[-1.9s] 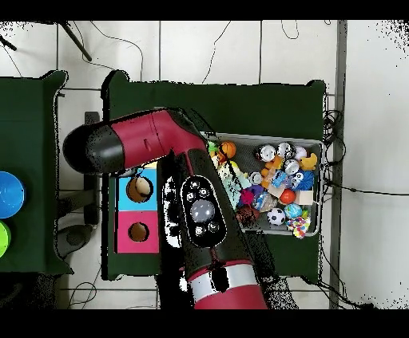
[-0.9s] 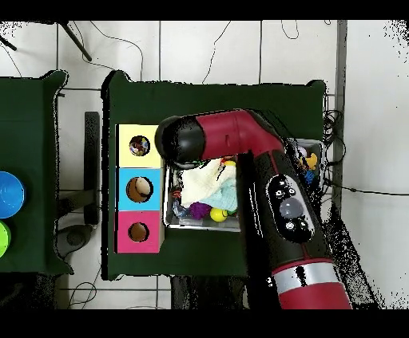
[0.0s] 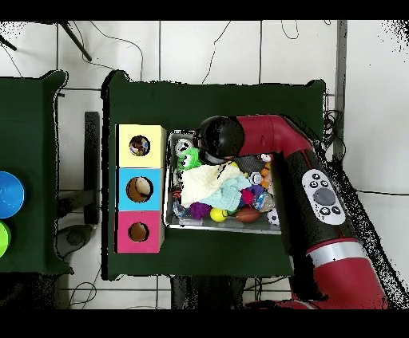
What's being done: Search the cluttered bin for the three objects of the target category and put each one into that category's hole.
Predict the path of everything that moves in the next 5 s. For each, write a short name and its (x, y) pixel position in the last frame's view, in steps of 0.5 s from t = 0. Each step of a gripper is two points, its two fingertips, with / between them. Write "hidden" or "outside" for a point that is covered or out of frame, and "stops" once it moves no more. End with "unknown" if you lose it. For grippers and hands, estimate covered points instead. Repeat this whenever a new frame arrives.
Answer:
gripper: (212, 140)/(212, 140) (215, 139)/(215, 139) (218, 138)/(218, 138) (224, 136)/(224, 136) (219, 132)/(228, 132) (214, 132)/(227, 133) (217, 135)/(231, 134) (246, 134)/(261, 130) (268, 129)/(283, 123) (267, 139)/(281, 134) (264, 150)/(277, 146)

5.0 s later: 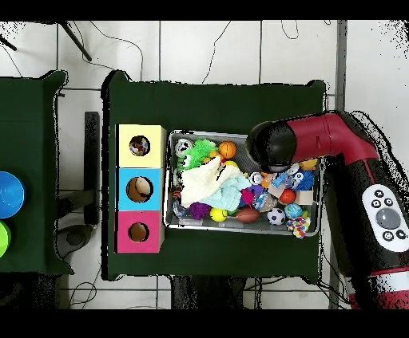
gripper: (264, 150)/(277, 146) (271, 150)/(284, 146) (290, 157)/(305, 155) (306, 174)/(321, 173) (306, 179)/(321, 179) (292, 187)/(307, 186) (288, 188)/(302, 187) (300, 180)/(314, 178) (290, 178)/(303, 175) (278, 181)/(291, 178) (284, 181)/(297, 178)

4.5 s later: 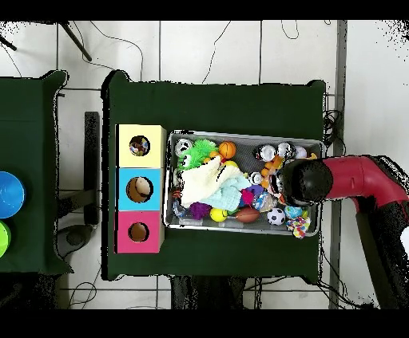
gripper: (278, 181)/(291, 178) (285, 181)/(298, 178) (295, 183)/(309, 180) (297, 190)/(310, 188) (294, 194)/(307, 191) (291, 199)/(304, 197) (288, 210)/(301, 207) (287, 210)/(300, 207) (291, 212)/(304, 209) (289, 215)/(302, 212) (280, 215)/(291, 212)

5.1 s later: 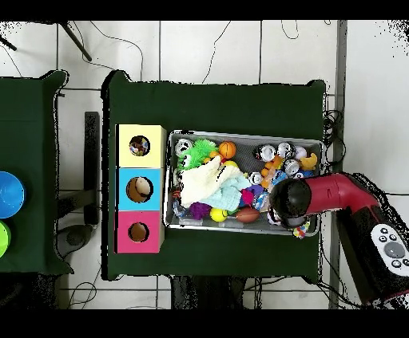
multicolored candy packet: (300, 227) (299, 227) (299, 227) (298, 227) hidden hidden hidden hidden hidden (254, 159) (238, 155)
gripper: (279, 215)/(290, 212) (282, 216)/(293, 212) (291, 218)/(303, 214) (298, 221)/(310, 217) (293, 226)/(305, 222) (292, 226)/(299, 224) (295, 225)/(295, 225) (291, 221)/(291, 221) (285, 200)/(285, 200) (269, 175)/(269, 175) (240, 155)/(240, 155)

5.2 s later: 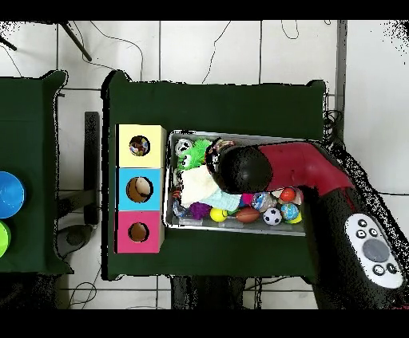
gripper: (225, 155)/(225, 155) (200, 150)/(200, 150) (191, 131)/(191, 131) (196, 117)/(196, 117) (194, 114)/(194, 114) (185, 118)/(185, 118) (188, 119)/(188, 119) (192, 116)/(192, 116) (199, 112)/(199, 112) (190, 112)/(190, 112) (183, 109)/(183, 109)

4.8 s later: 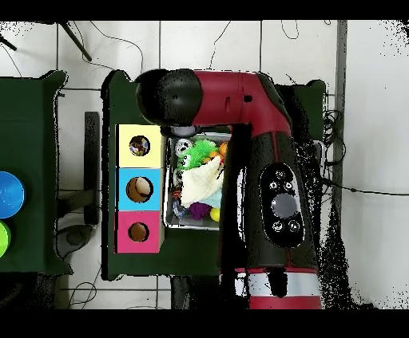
gripper: (186, 111)/(186, 111) (181, 105)/(181, 105) (176, 94)/(176, 94) (169, 90)/(169, 90) (166, 94)/(166, 94) (161, 106)/(161, 106) (157, 116)/(157, 116) (161, 124)/(161, 124) (167, 130)/(167, 130) (172, 132)/(172, 132) (158, 137)/(158, 137)

